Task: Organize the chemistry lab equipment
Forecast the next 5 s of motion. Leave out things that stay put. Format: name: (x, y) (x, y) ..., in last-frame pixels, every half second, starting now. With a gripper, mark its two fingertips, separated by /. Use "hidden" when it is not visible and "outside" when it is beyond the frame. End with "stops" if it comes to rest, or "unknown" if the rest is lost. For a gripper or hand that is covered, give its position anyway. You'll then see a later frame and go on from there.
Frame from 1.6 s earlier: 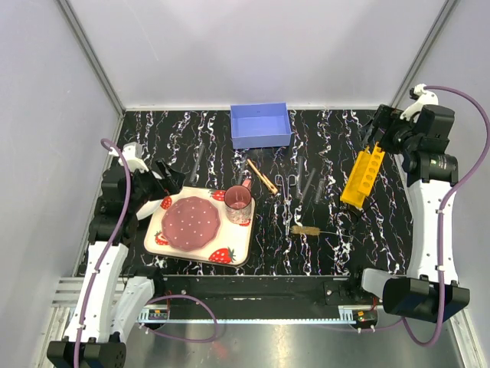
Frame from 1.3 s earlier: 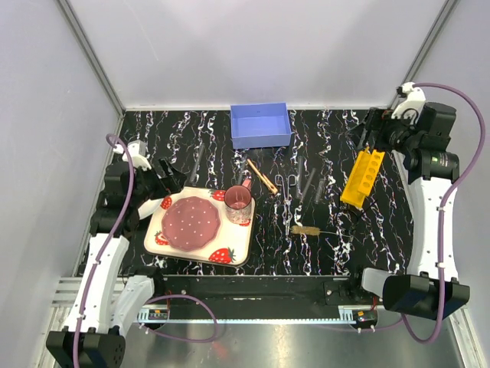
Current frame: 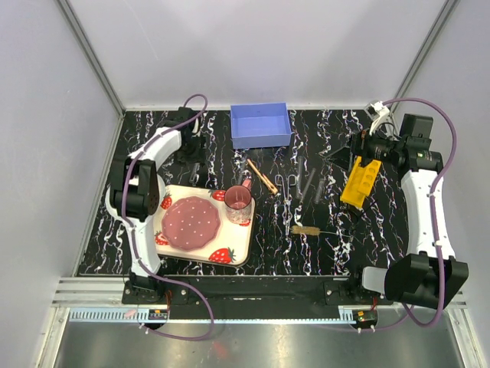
large glass test tube: (197, 163) (197, 163) (197, 163) (201, 163) (228, 159) (254, 156) (263, 162) (266, 166) (267, 167) (268, 168) (285, 163)
robot's left gripper: (187, 166)/(202, 166) (194, 169)/(203, 170) (197, 169)/(200, 169) (195, 161)/(199, 161) (212, 157)/(215, 157) (253, 164)/(256, 165) (264, 172)/(267, 173) (265, 174)/(268, 176) (265, 176)/(267, 178) (265, 178)/(268, 179) (244, 165)/(265, 175)
robot's right gripper: (327, 158)/(342, 149) (326, 158)/(341, 149) (326, 159)/(341, 150) (318, 163)/(331, 151) (284, 163)/(291, 148) (265, 155)/(271, 148) (263, 151)/(269, 149) (263, 151)/(267, 150) (266, 154)/(271, 152) (266, 153)/(268, 152) (286, 143)/(288, 143)

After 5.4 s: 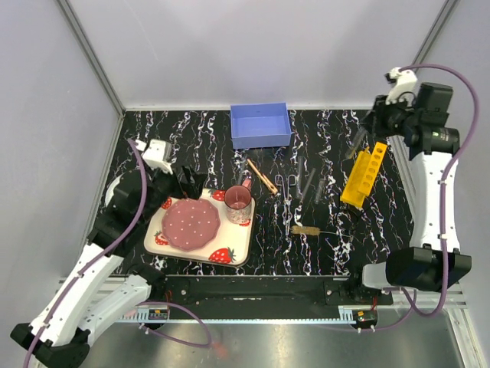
large glass test tube: (360, 136) (391, 130) (387, 139) (380, 146) (372, 150) stops
robot's left gripper: (180, 168)/(206, 173) (176, 184)/(202, 188) (177, 184)/(204, 188) (178, 183)/(204, 187) (178, 182)/(204, 186) (179, 182)/(205, 186) (179, 180)/(205, 184) (190, 178)/(214, 182) (203, 182)/(225, 184) stops
robot's right gripper: (361, 122)/(366, 121) (394, 122)/(399, 122) (390, 127)/(395, 127) (385, 136)/(389, 136) (378, 143)/(382, 143) (374, 145)/(382, 145) (375, 138)/(395, 137) (369, 134)/(394, 130) (337, 145)/(351, 141) (295, 171)/(311, 168) (301, 173)/(321, 171)

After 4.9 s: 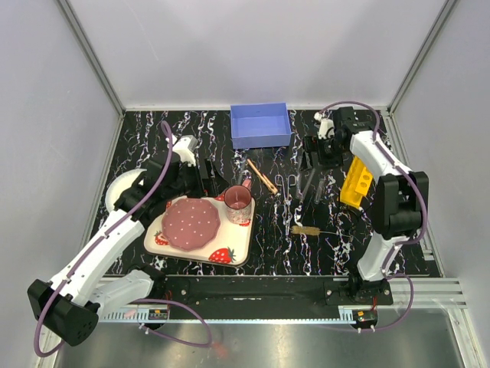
large glass test tube: (299, 177) (299, 177) (299, 177) (302, 177) (300, 177) (297, 171) (298, 160) (302, 156) (302, 156) (292, 155) (280, 160)
slim glass test tube: (308, 185) (308, 185) (308, 185) (310, 185) (317, 186) stops
short glass test tube: (319, 191) (319, 191) (319, 191) (319, 191) (324, 192) (330, 194) (335, 195) stops
robot's left gripper: (206, 184)/(228, 184) (203, 187)/(226, 187) (203, 188)/(226, 187) (203, 187)/(226, 187) (210, 186)/(231, 185) (234, 178)/(248, 175) (270, 176)/(284, 171) (292, 175)/(304, 171) (301, 173)/(305, 172) (292, 173)/(294, 173) (275, 179)/(277, 180)
robot's right gripper: (301, 171)/(321, 170) (297, 165)/(307, 164) (298, 171)/(305, 170) (298, 171)/(303, 171) (295, 172)/(299, 171) (295, 160)/(298, 160) (297, 151)/(300, 152) (301, 147)/(303, 149) (301, 147)/(303, 149) (297, 150)/(304, 153) (296, 152)/(298, 151)

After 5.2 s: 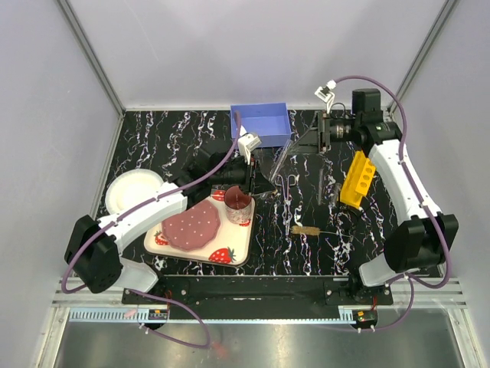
large glass test tube: (278, 166) (277, 173) (277, 174) (291, 168) (347, 146) (384, 136) (384, 139) (381, 146) (376, 150) (372, 154) (370, 156)
robot's left gripper: (273, 186)/(275, 187) (274, 189)/(275, 191) (274, 191)/(276, 192) (266, 184)/(277, 195) (200, 162)/(224, 173) (191, 182)/(216, 190) stops
robot's right gripper: (288, 151)/(290, 148) (278, 166)/(282, 164) (277, 163)/(279, 163) (281, 160)/(283, 160) (352, 136)/(357, 135) (384, 132)/(389, 132) (385, 135)/(390, 135) (383, 141)/(387, 141) (378, 148)/(383, 149) (374, 154)/(378, 154) (368, 158)/(380, 157)

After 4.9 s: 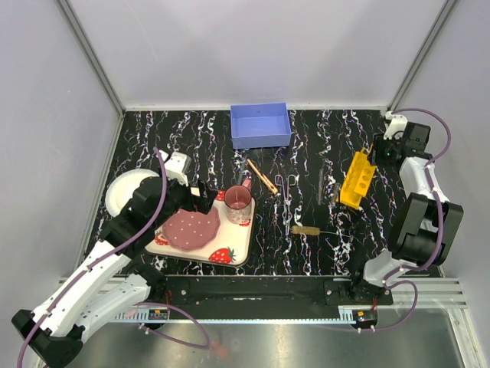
slim glass test tube: (321, 187) (321, 187) (321, 187) (321, 187) (321, 187) (321, 187) (321, 187) (319, 187) (310, 183) (307, 162) (301, 164)
robot's left gripper: (191, 183)/(216, 191) (191, 182)/(216, 190) (196, 179)/(220, 187) (223, 181)/(244, 186) (223, 183)/(244, 187) (220, 185)/(241, 188) (220, 187)/(241, 190) (226, 190)/(246, 192) (244, 187)/(260, 187) (268, 183)/(284, 179) (290, 181)/(304, 178)
robot's right gripper: (369, 158)/(378, 158) (370, 152)/(397, 150) (365, 144)/(391, 140) (341, 153)/(361, 148) (303, 178)/(323, 174) (311, 183)/(329, 180) (315, 184)/(324, 183) (317, 183)/(321, 183) (307, 181)/(310, 181) (305, 157)/(307, 157) (300, 158)/(301, 159)

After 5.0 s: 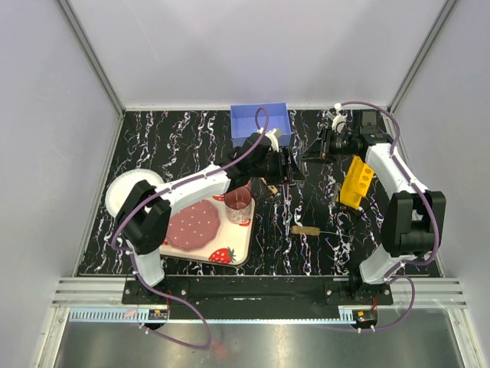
slim glass test tube: (301, 164) (301, 164) (295, 165) (281, 178) (282, 185) (283, 185) (284, 185) (304, 178) (358, 158) (372, 155) (372, 157)
robot's left gripper: (290, 181)/(304, 178) (299, 179)/(302, 179) (292, 183)/(294, 184) (274, 196)/(276, 197) (277, 200)/(279, 202) (277, 200)/(279, 202) (273, 197)/(282, 204) (231, 169)/(252, 182) (207, 185)/(230, 198) stops
robot's right gripper: (300, 158)/(301, 159) (300, 159)/(301, 160) (299, 162)/(303, 163) (296, 168)/(304, 167) (283, 173)/(288, 175) (282, 176)/(285, 177) (284, 176)/(286, 176) (314, 161)/(316, 161) (369, 146)/(373, 146) (383, 147)/(386, 147) (382, 149)/(386, 149)

